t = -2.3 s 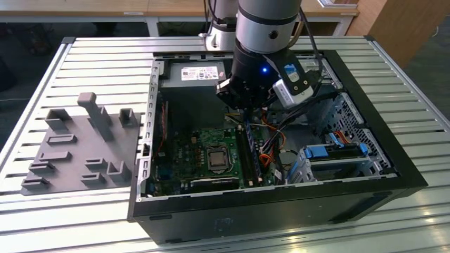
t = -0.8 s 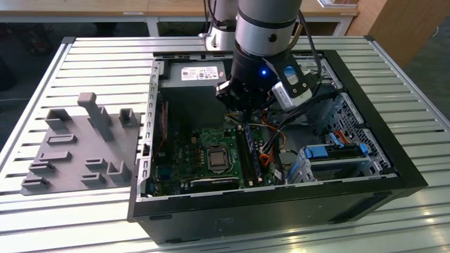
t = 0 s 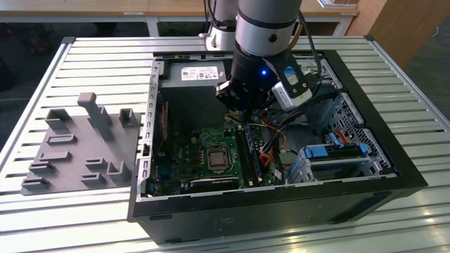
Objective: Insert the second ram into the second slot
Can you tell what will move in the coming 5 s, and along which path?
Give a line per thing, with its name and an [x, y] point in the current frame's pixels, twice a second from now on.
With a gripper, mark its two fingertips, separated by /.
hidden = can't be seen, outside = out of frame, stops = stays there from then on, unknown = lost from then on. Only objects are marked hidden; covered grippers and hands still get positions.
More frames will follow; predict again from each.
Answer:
RAM stick: [250, 142] [250, 143] [250, 143] [250, 145] [250, 147] [250, 148] [250, 149] stops
gripper: [247, 120]/[245, 120] [247, 120]/[245, 120] [247, 121]/[245, 122] [247, 124]/[245, 124] [247, 127]/[245, 127] [247, 129]/[245, 129] [246, 129]/[245, 129] [246, 131]/[245, 131] [246, 132]/[244, 132] stops

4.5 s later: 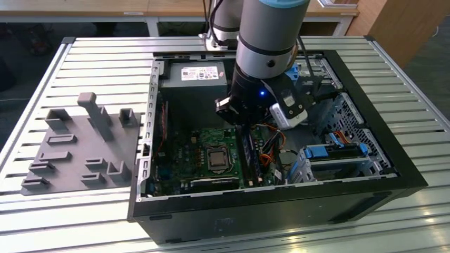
gripper: [245, 133]/[244, 133] [245, 135]/[244, 135] [245, 136]/[244, 136] [245, 137]/[243, 137] [245, 137]/[243, 137] [245, 138]/[243, 138] [244, 140]/[243, 140] stops

